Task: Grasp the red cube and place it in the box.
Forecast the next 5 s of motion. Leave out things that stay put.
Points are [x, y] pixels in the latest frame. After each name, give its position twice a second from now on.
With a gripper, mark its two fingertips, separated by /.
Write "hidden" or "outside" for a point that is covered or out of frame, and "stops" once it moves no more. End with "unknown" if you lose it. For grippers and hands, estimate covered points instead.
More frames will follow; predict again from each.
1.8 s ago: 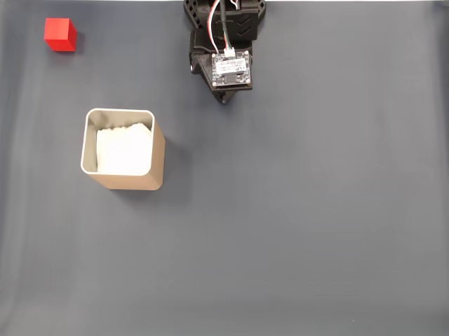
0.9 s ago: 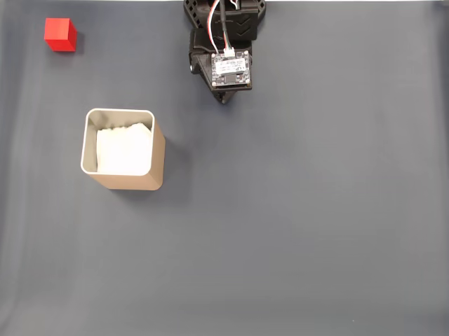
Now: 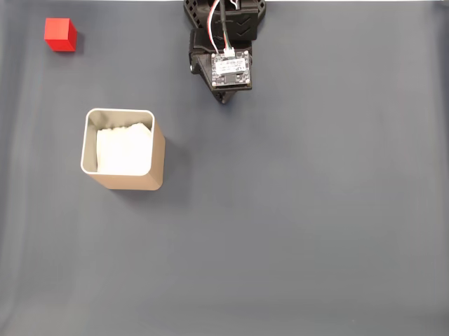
black robot gripper: [222, 103]/[224, 104] [222, 103]/[224, 104] [220, 107]/[223, 108] [219, 120]/[224, 122] [208, 126]/[214, 127] [167, 114]/[172, 117] [120, 83]/[125, 87] [73, 48]/[77, 52] [54, 28]/[57, 32] [46, 16]/[45, 37] [42, 5]/[36, 46]

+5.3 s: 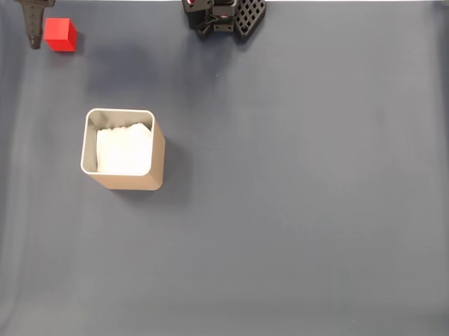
black robot gripper: [44, 3]/[36, 49] [44, 0]/[34, 43] [51, 0]/[38, 41] [59, 4]/[48, 46] [71, 7]/[62, 50] [74, 10]/[66, 52] [74, 17]/[67, 58] [73, 19]/[65, 60] [72, 21]/[63, 63] [71, 24]/[61, 66] [70, 26]/[60, 69]

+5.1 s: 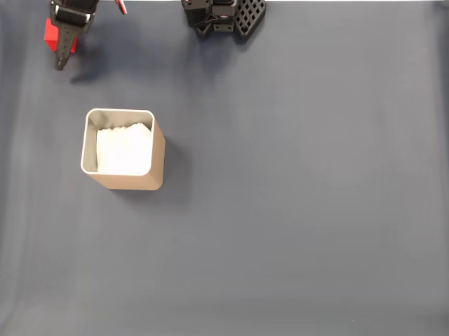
red cube: [60, 36] [60, 36] [60, 36] [61, 35] [54, 41] [43, 54] [33, 69] [54, 84] [86, 101] [108, 117] [105, 121]
black robot gripper: [70, 27]/[60, 69] [70, 26]/[61, 64] [68, 26]/[61, 52] [68, 26]/[62, 52] [59, 31]/[57, 59] [47, 43]/[50, 73] [36, 57]/[44, 88] [51, 69]/[68, 102] [77, 85]/[104, 118] [98, 100]/[129, 131] [95, 105]/[126, 136]

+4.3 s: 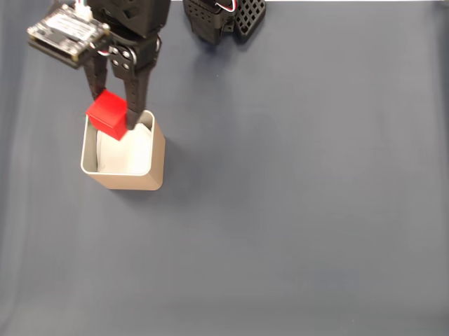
red cube: [109, 115] [106, 119] [103, 124] [106, 131] [133, 146] [127, 154] stops
black robot gripper: [99, 97]/[130, 129] [96, 103]/[127, 134] [93, 108]/[123, 138] [92, 114]/[122, 143] [94, 118]/[132, 147] [92, 118]/[164, 150] [93, 118]/[171, 150] [91, 119]/[158, 151] [107, 125]/[128, 143] [155, 133]/[162, 138] [193, 125]/[199, 127]

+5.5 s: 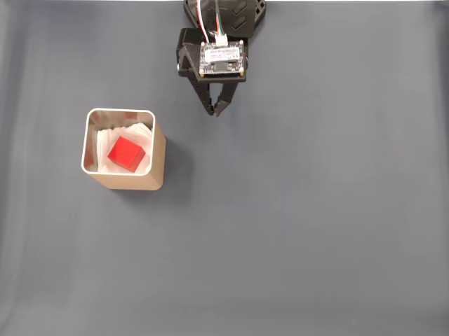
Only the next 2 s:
black robot gripper: [211, 115]/[217, 116] [213, 104]/[217, 106] [213, 102]/[217, 104] [214, 102]/[218, 104] [219, 103]/[222, 104]

